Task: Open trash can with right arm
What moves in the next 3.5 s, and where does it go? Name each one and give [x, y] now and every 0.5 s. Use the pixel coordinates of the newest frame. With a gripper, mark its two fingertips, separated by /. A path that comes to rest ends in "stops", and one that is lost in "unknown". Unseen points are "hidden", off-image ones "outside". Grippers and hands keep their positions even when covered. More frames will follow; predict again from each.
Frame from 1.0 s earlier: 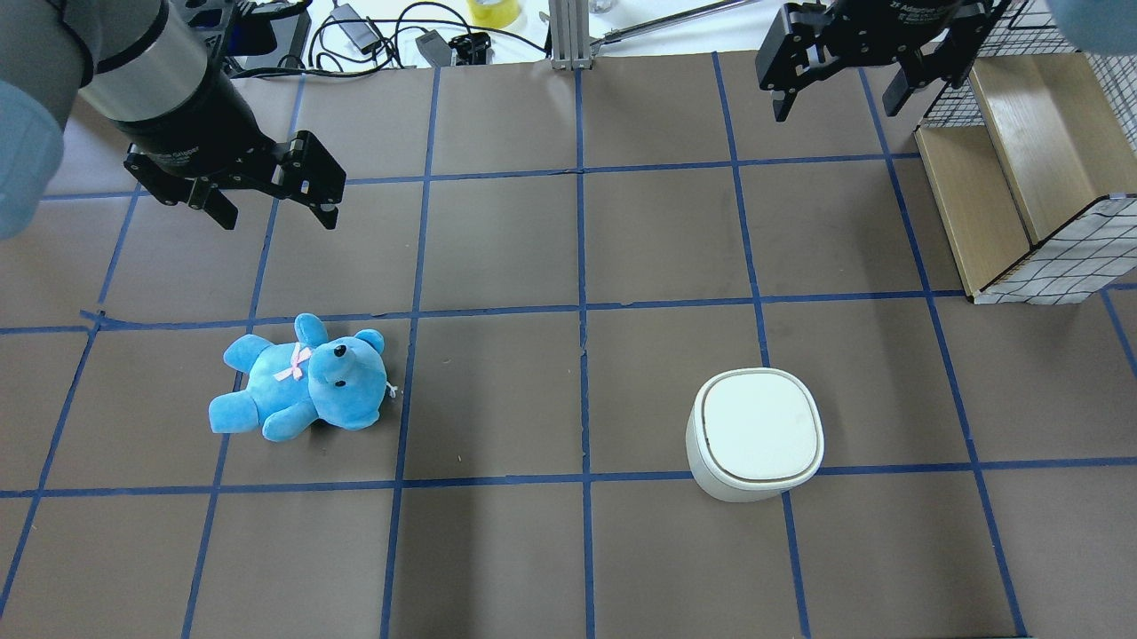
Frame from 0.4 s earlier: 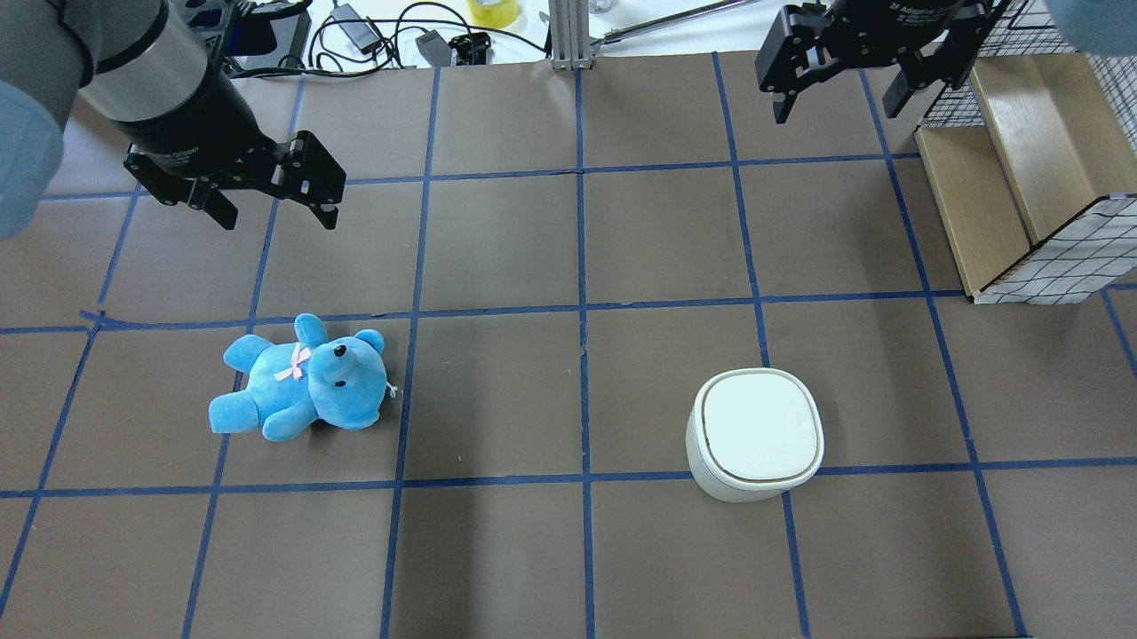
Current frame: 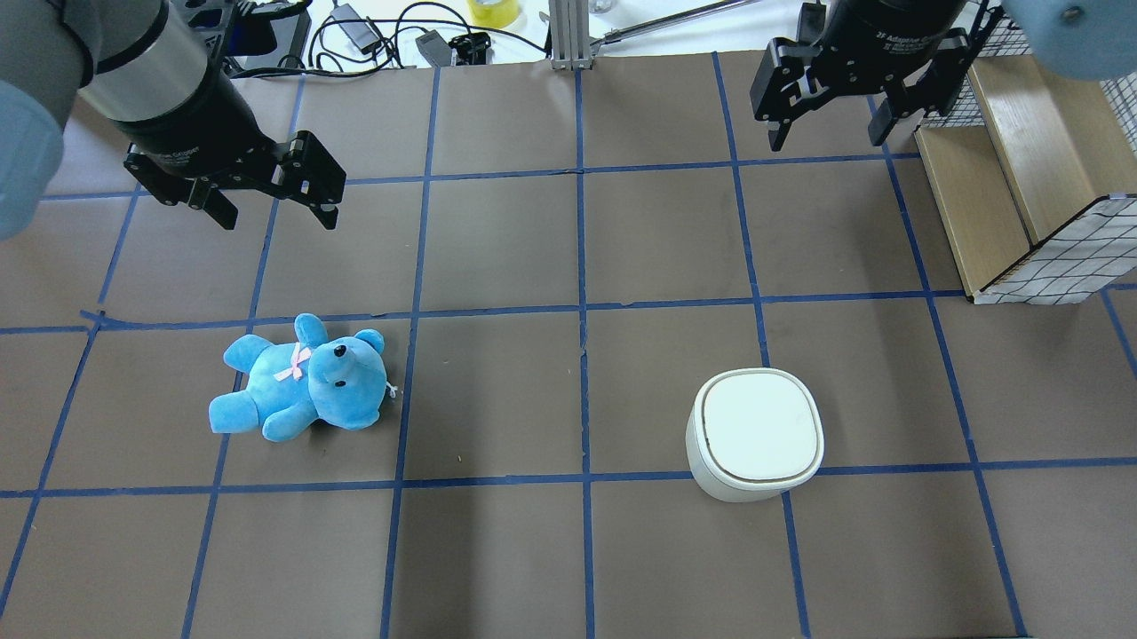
robot's right gripper: [777, 143]/[872, 139] [778, 277]/[806, 275] [783, 384]/[783, 384] [775, 415]/[776, 415] [771, 425]/[771, 425] [754, 380]/[794, 376] [754, 249]/[851, 241] [794, 148]/[900, 146]

